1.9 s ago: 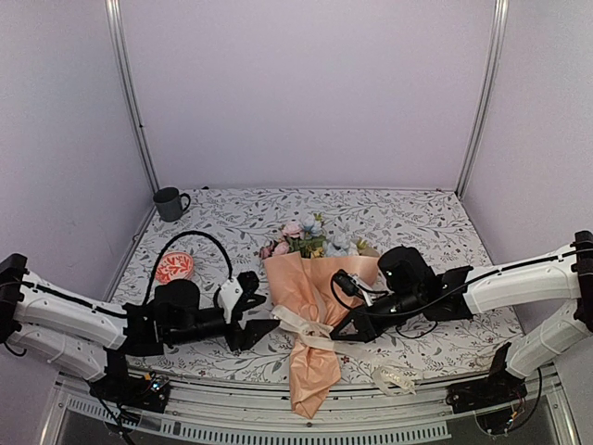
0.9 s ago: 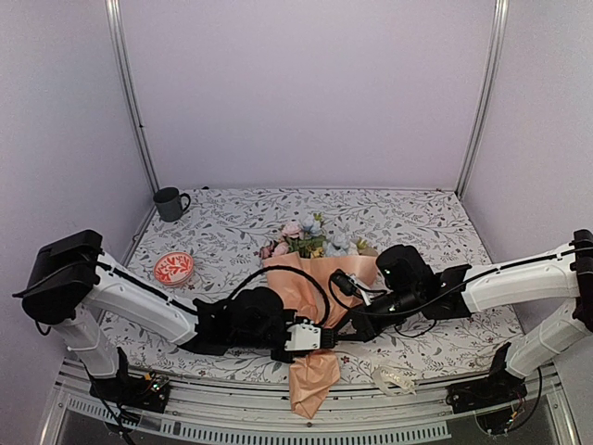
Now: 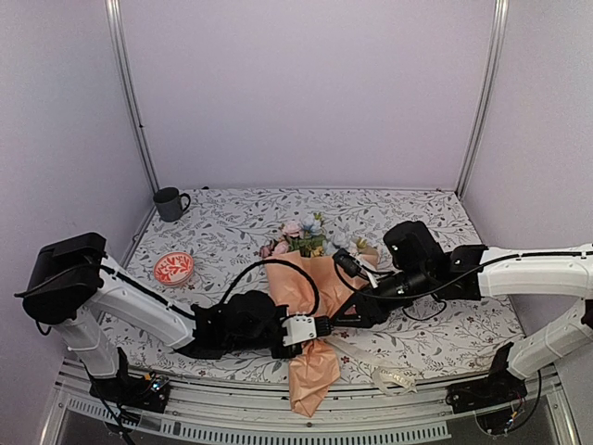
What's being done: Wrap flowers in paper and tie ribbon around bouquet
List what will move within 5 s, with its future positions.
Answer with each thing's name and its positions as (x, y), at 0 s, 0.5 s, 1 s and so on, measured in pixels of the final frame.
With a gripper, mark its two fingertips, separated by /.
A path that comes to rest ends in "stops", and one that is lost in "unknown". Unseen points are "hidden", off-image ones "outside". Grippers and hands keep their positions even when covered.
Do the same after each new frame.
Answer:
robot's right gripper: (331, 323)/(337, 317) (321, 318)/(322, 317) (319, 333)/(322, 330) (325, 335)/(326, 333) (320, 338)/(323, 334) (317, 341)/(322, 336) (317, 339)/(318, 339) (319, 332)/(320, 331) (320, 328)/(327, 322) (327, 321)/(333, 316) (336, 329)/(344, 323)

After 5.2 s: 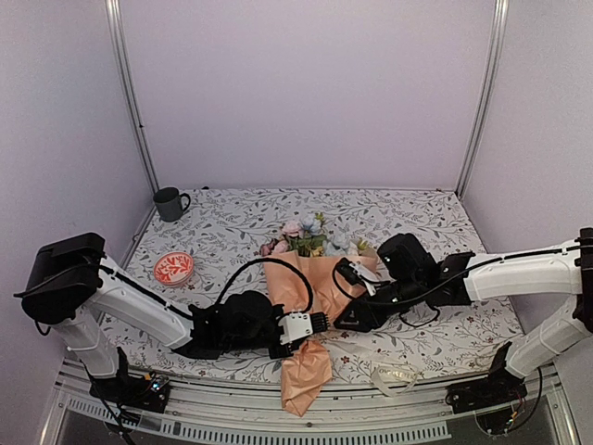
robot's left gripper: (313, 324)/(314, 329) (313, 323)/(314, 330) (313, 322)/(315, 333) (314, 312)/(318, 334) (316, 312)/(321, 335) (316, 318)/(317, 323) (314, 315)/(317, 327) (315, 313)/(318, 325) (317, 319)/(317, 319) stops
robot's right gripper: (335, 325)/(344, 319) (332, 331)/(339, 327) (335, 327)/(336, 327) (332, 334)/(333, 334) (330, 339)/(330, 338) (327, 343)/(328, 343) (330, 342)/(330, 342) (332, 340)/(332, 340) (331, 347)/(333, 345) (336, 309)/(340, 305) (325, 311)/(327, 309)

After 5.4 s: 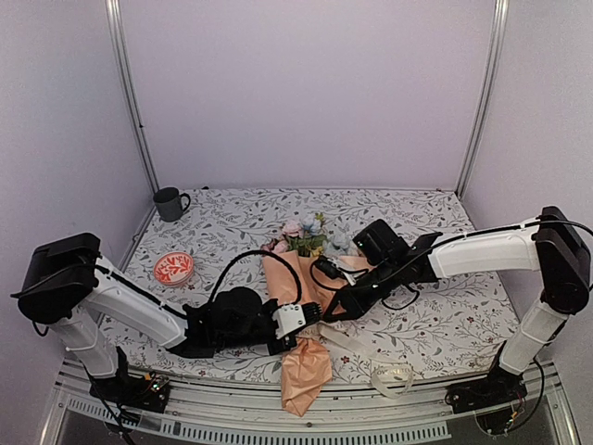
robot's left gripper: (313, 320)/(313, 320) (313, 320)/(313, 320) (313, 320)/(313, 320) (313, 321)/(313, 321) (309, 311)/(314, 327) (291, 298)/(298, 336) (260, 309)/(276, 345) (277, 326)/(282, 337) (277, 335)/(277, 335) (272, 345)/(272, 345) (266, 345)/(266, 345)
robot's right gripper: (324, 320)/(326, 318) (320, 324)/(322, 322) (316, 327)/(320, 324) (320, 325)/(321, 324) (321, 325)/(322, 325) (321, 324)/(321, 324) (320, 321)/(320, 321) (320, 320)/(320, 320) (322, 311)/(323, 311) (342, 302)/(342, 302) (356, 308)/(356, 308)

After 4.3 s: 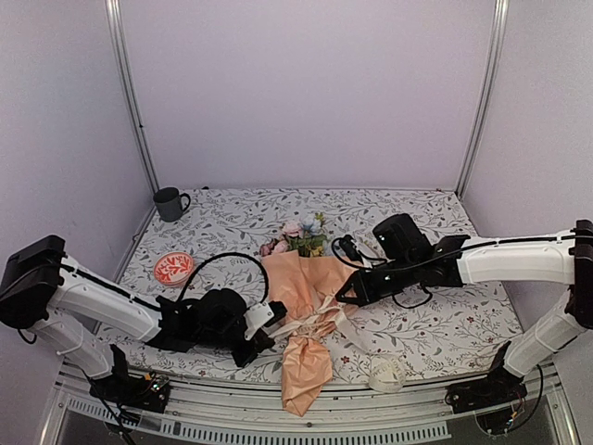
peach paper-wrapped flower bouquet: (312, 299) (312, 299) (312, 299) (312, 298) (313, 294) (313, 290) (313, 290) (313, 288) stops
cream printed ribbon: (340, 336) (339, 335) (334, 336) (329, 336) (327, 330) (329, 324) (333, 320) stops
robot's left gripper: (273, 343)/(273, 343) (268, 346)/(268, 346) (264, 338)/(264, 338) (260, 332)/(260, 332) (258, 328)/(258, 328) (257, 327)/(257, 327) (257, 326)/(257, 326) (257, 324)/(257, 324) (254, 326)/(254, 326) (252, 332)/(252, 332) (252, 332)/(252, 332)
robot's right gripper: (337, 298)/(338, 298) (348, 300)/(349, 300) (349, 322)/(349, 322) (371, 323)/(371, 323) (388, 317)/(388, 317) (403, 311)/(403, 311) (417, 307)/(417, 307) (419, 308)/(420, 308) (422, 308)/(422, 309) stops

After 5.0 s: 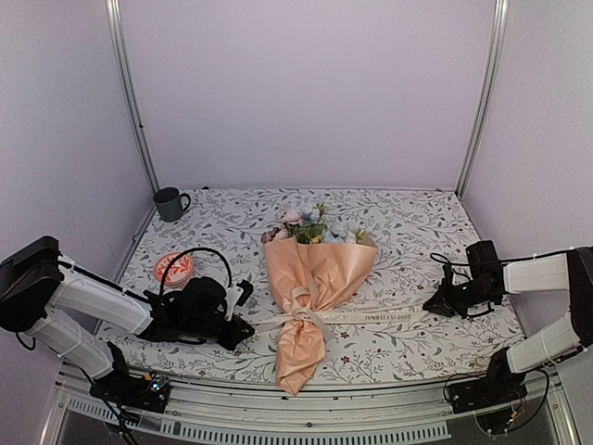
cream printed ribbon: (334, 317) (334, 315) (333, 315) (332, 315) (332, 315) (321, 316) (289, 324) (266, 338) (269, 334) (273, 331) (278, 327)
robot's left gripper: (252, 332)/(252, 332) (257, 334)/(257, 334) (260, 334)/(260, 334) (260, 334)/(260, 334) (260, 334)/(260, 334) (261, 334)/(261, 334) (264, 333)/(264, 333) (264, 333)/(264, 333) (261, 329)/(261, 329) (258, 329)/(258, 329) (255, 326)/(255, 326)
robot's right gripper: (426, 306)/(426, 307) (420, 271)/(433, 278) (297, 314)/(314, 305) (303, 315)/(317, 307) (312, 310)/(312, 310) (300, 306)/(300, 306) (253, 318)/(253, 318) (267, 325)/(292, 298) (347, 343)/(379, 328) (342, 341)/(366, 326) (352, 329)/(353, 329)

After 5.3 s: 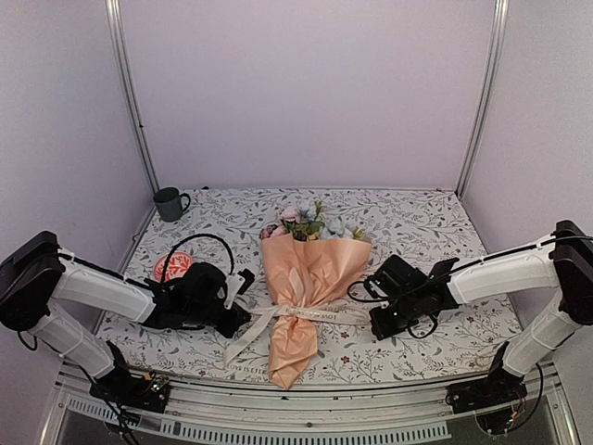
peach paper-wrapped flower bouquet: (306, 281) (304, 280) (302, 278) (300, 275) (298, 272) (295, 267) (291, 268) (289, 269) (289, 270) (291, 271) (294, 272)
cream printed ribbon: (287, 324) (293, 321) (291, 320) (289, 320) (288, 320) (291, 319) (291, 326) (295, 334) (300, 335) (306, 333) (312, 331)
robot's left gripper: (249, 318)/(249, 318) (248, 317)/(248, 317) (249, 319)/(249, 319) (283, 260)/(283, 260) (282, 264)/(282, 264) (281, 265)/(281, 265) (276, 264)/(276, 264) (259, 282)/(259, 282) (251, 323)/(251, 323) (270, 333)/(275, 338) (237, 299)/(255, 320)
robot's right gripper: (374, 330)/(375, 330) (378, 331)/(378, 331) (373, 332)/(373, 332) (309, 364)/(309, 364) (311, 412)/(312, 412) (314, 414)/(314, 414) (315, 410)/(317, 408) (313, 319)/(329, 314) (313, 276)/(332, 279) (309, 250)/(318, 249) (273, 274)/(284, 270)

